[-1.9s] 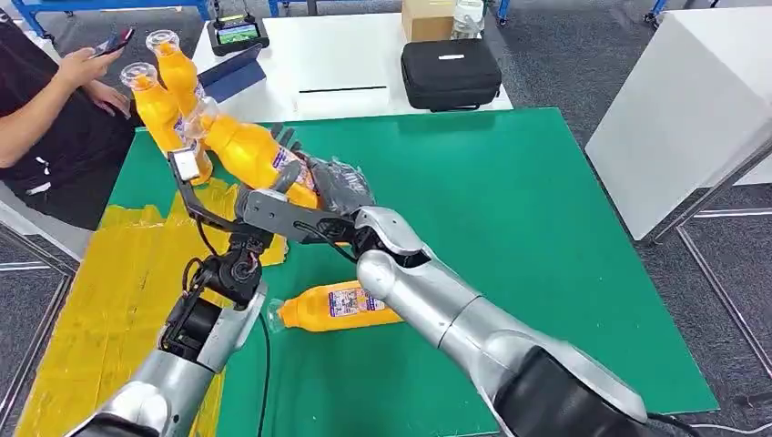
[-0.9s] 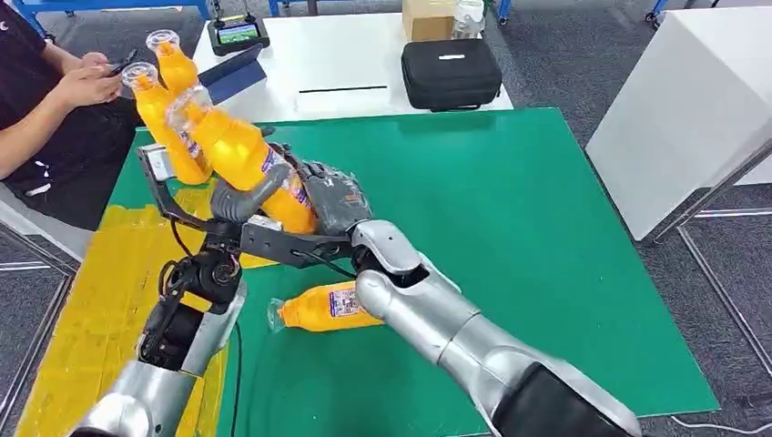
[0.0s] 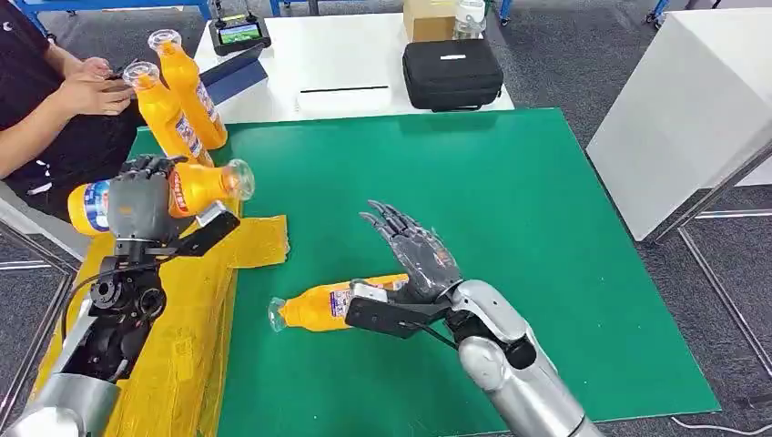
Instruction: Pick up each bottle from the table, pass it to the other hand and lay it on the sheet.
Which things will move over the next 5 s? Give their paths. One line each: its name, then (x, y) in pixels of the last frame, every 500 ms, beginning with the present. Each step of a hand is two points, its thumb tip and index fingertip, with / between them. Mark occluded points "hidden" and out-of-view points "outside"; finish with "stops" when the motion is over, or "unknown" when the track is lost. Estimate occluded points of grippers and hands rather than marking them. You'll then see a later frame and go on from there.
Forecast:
orange juice bottle: (154, 197) (197, 254) (222, 254) (231, 260) (226, 266) (165, 234) (104, 182) (113, 136) (129, 108) stops
orange juice bottle: (352, 303) (352, 303) (352, 303) (352, 304) (339, 309) (325, 314) (322, 318) (351, 277) (380, 234) (393, 212) (376, 162)
black smartphone: (115, 72) (99, 86) (107, 92) (110, 96) (107, 94) (102, 95) (106, 92) (107, 81) (109, 72) (115, 68) (116, 63)
left robot hand: (181, 199)/(176, 158) (217, 256)/(227, 227) (240, 262)/(258, 223) (260, 254)/(274, 207) (267, 232)/(279, 181) (267, 213)/(283, 162) (263, 200)/(282, 151) (203, 200)/(235, 149) (150, 203)/(188, 154) (139, 205)/(168, 164) (192, 218)/(226, 170)
right robot hand: (380, 286)/(361, 215) (404, 314)/(380, 261) (402, 312)/(389, 260) (395, 313)/(390, 262) (378, 317)/(371, 270) (362, 322)/(354, 280) (359, 324)/(352, 285) (390, 297)/(389, 258) (419, 269)/(422, 228) (430, 254)/(431, 208) (412, 215)/(416, 166)
human hand on the left: (118, 80)/(133, 91) (99, 104)/(113, 113) (95, 150)/(106, 161) (125, 184)/(143, 197) (160, 219)/(184, 218) (131, 215)/(139, 235) (101, 196)/(113, 225) (116, 160)/(135, 179) (128, 145)/(145, 160) (123, 175)/(135, 188) (120, 187)/(128, 199)
human hand on the right: (107, 64)/(121, 80) (107, 69)/(113, 92) (113, 78)/(114, 102) (117, 85)/(114, 108) (116, 84)/(112, 105) (113, 86)/(109, 106) (113, 85)/(109, 106) (108, 73)/(107, 96) (104, 65)/(105, 88) (104, 63)/(106, 86) (103, 60)/(108, 82)

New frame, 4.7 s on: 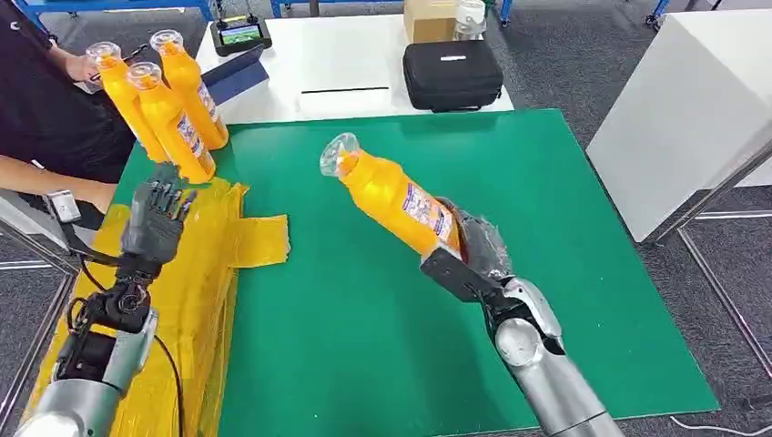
orange juice bottle: (398, 203) (361, 135) (341, 123) (270, 140) (231, 182) (206, 208) (195, 197) (171, 161) (200, 204) (223, 236) (237, 250)
left robot hand: (135, 205)/(159, 168) (229, 227)/(270, 171) (250, 229)/(292, 175) (251, 211)/(274, 176) (251, 216)/(262, 171) (249, 220)/(252, 178) (244, 210)/(222, 185) (235, 181)/(163, 163) (222, 221)/(198, 187) (221, 248)/(226, 206) (238, 256)/(246, 216)
right robot hand: (434, 247)/(434, 200) (397, 193)/(404, 142) (380, 181)/(388, 135) (321, 194)/(328, 148) (293, 229)/(292, 176) (275, 252)/(267, 195) (287, 261)/(278, 208) (318, 276)/(316, 234) (366, 256)/(370, 205) (399, 240)/(407, 184) (411, 231)/(422, 178)

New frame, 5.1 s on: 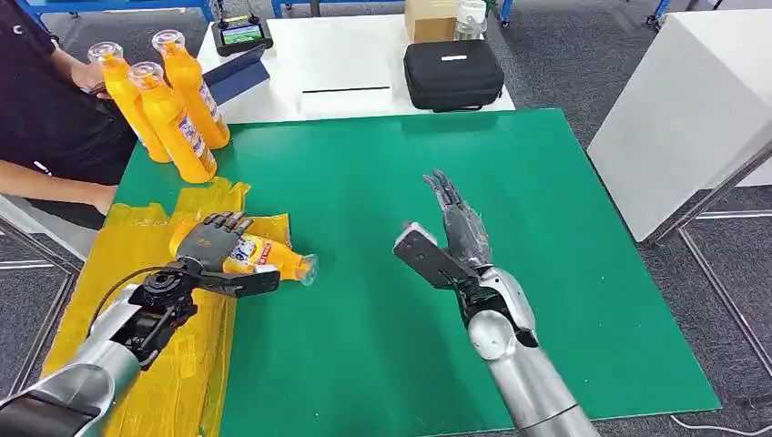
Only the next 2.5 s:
left robot hand: (241, 257)/(250, 218) (237, 234)/(241, 187) (208, 208)/(220, 146) (201, 203)/(223, 136) (214, 206)/(240, 136) (222, 208)/(251, 136)
right robot hand: (414, 229)/(425, 176) (431, 229)/(445, 177) (472, 228)/(486, 160) (495, 222)/(508, 141) (499, 215)/(512, 129) (501, 210)/(515, 122)
human hand on the left: (121, 187)/(127, 199) (120, 183)/(125, 196) (121, 165)/(126, 177) (142, 172)/(148, 186) (176, 198)/(183, 218) (197, 214)/(204, 238)

